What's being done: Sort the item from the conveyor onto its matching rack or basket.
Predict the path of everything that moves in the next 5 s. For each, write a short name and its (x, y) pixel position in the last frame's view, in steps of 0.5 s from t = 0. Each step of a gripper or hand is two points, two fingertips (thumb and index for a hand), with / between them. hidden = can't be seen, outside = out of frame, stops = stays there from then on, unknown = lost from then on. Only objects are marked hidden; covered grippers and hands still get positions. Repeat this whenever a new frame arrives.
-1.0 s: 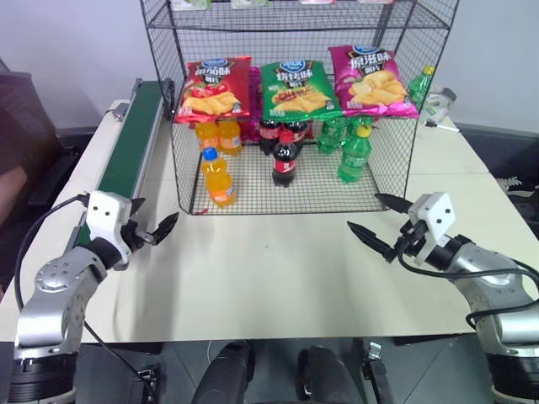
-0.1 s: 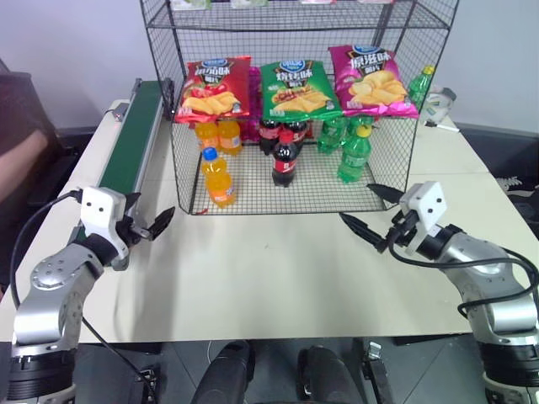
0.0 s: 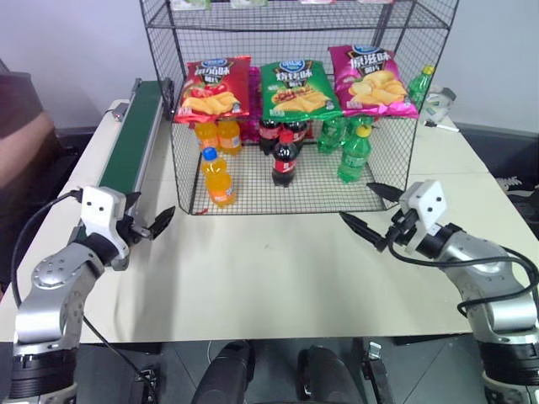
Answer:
orange soda bottle with blue cap: (217, 179) (217, 179) (215, 179) (133, 120) (116, 66) (125, 76) (126, 90) (119, 107) (110, 127) (101, 147) (87, 176)
left gripper: (141, 193)/(175, 206) (135, 196)/(170, 207) (120, 197)/(161, 203) (109, 191)/(150, 195) (97, 187)/(138, 190) (82, 190)/(124, 192) (71, 194)/(114, 193) (69, 195)/(113, 194) (70, 190)/(114, 190) (65, 188)/(109, 185) (58, 185)/(101, 181)
right gripper: (339, 211)/(366, 183) (336, 211)/(363, 183) (330, 215)/(357, 187) (318, 211)/(344, 183) (305, 216)/(329, 187) (296, 219)/(321, 190) (293, 220)/(317, 191) (294, 218)/(319, 188) (293, 213)/(318, 183) stops
human hand: outside (202, 149)/(219, 143) (202, 155)/(216, 149) (93, 85)/(120, 76) (91, 43)/(112, 40) (63, 84)/(72, 78) (13, 135)/(12, 125) outside outside outside outside

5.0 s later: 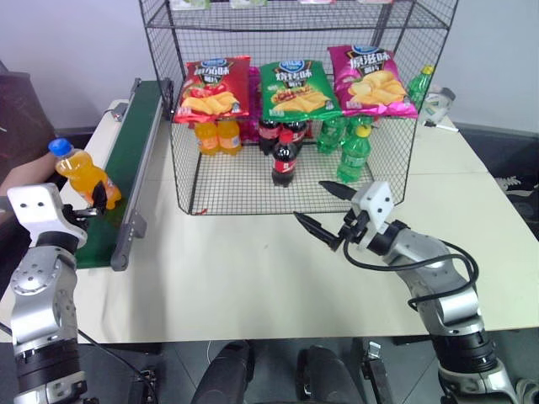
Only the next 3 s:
orange soda bottle with blue cap: (87, 176) (77, 200) (120, 192) (173, 180) (216, 172) stops
left gripper: (58, 185)/(101, 181) (56, 183)/(86, 179) (101, 175)/(130, 173) (159, 166)/(184, 165) (205, 158)/(229, 158) (200, 158)/(232, 158) (192, 152)/(225, 154)
right gripper: (293, 211)/(318, 182) (293, 213)/(318, 183) (300, 211)/(325, 182) (308, 209)/(335, 181) (313, 206)/(343, 179) stops

